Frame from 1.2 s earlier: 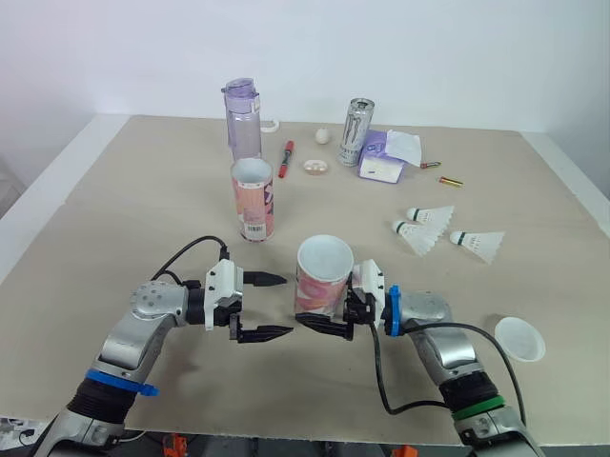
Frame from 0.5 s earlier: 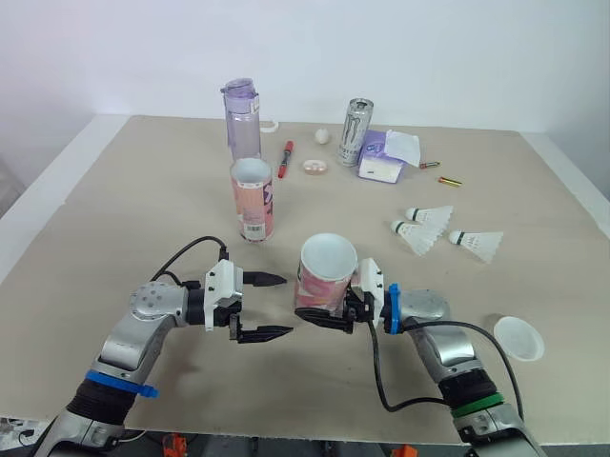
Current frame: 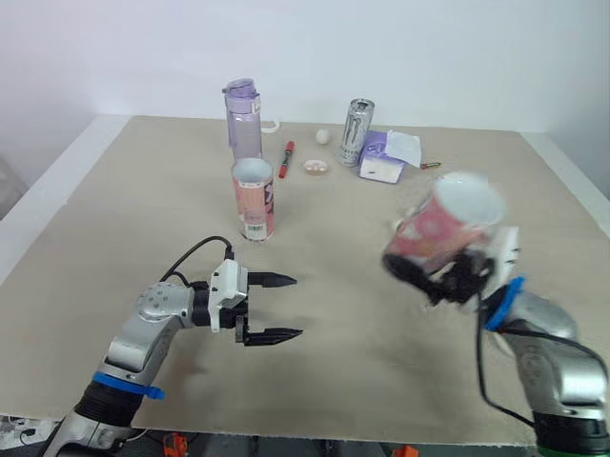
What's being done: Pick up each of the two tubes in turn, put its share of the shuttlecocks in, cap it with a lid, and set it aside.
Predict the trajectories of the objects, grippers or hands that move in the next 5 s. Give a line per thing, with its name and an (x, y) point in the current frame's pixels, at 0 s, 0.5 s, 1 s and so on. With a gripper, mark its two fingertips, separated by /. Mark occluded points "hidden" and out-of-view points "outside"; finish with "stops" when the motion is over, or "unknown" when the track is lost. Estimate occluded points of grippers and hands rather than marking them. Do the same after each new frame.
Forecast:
pink tube with white lid: (443, 227) (599, 241) (606, 271) (603, 277) (597, 274) (593, 275) (596, 289) (598, 295) stops
left gripper: (297, 281)/(303, 331) (312, 283)/(319, 336) (316, 281)/(324, 334) (312, 280)/(321, 332) (308, 278)/(318, 328) (296, 271)/(309, 317) (249, 247)/(275, 273) (226, 227)/(257, 242) (234, 221)/(261, 240) (240, 209)/(272, 228) (246, 204)/(275, 223)
right gripper: (412, 227)/(383, 257) (565, 244)/(543, 254) (586, 261)/(563, 277) (574, 267)/(546, 285) (550, 274)/(514, 293) (513, 273)/(474, 295) (421, 236)/(401, 269) (376, 223)/(363, 259) stops

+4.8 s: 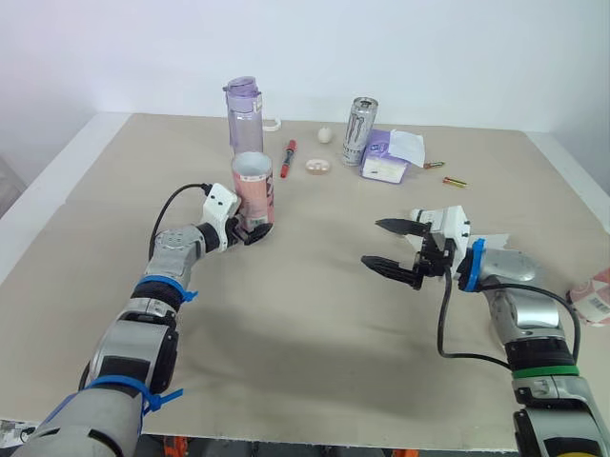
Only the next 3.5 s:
open pink tube: (254, 192) (257, 191) (268, 213) (278, 236) (292, 259) (312, 279) (318, 281) (319, 282)
left gripper: (243, 205)/(273, 224) (250, 203)/(279, 222) (262, 224)/(284, 245) (275, 244)/(289, 269) (287, 267)/(294, 294) (295, 285)/(298, 314) stops
right gripper: (375, 222)/(361, 259) (374, 224)/(359, 261) (371, 234)/(359, 275) (369, 244)/(359, 290) (366, 254)/(359, 304) (364, 262)/(358, 313) (377, 256)/(365, 302) (394, 244)/(376, 284)

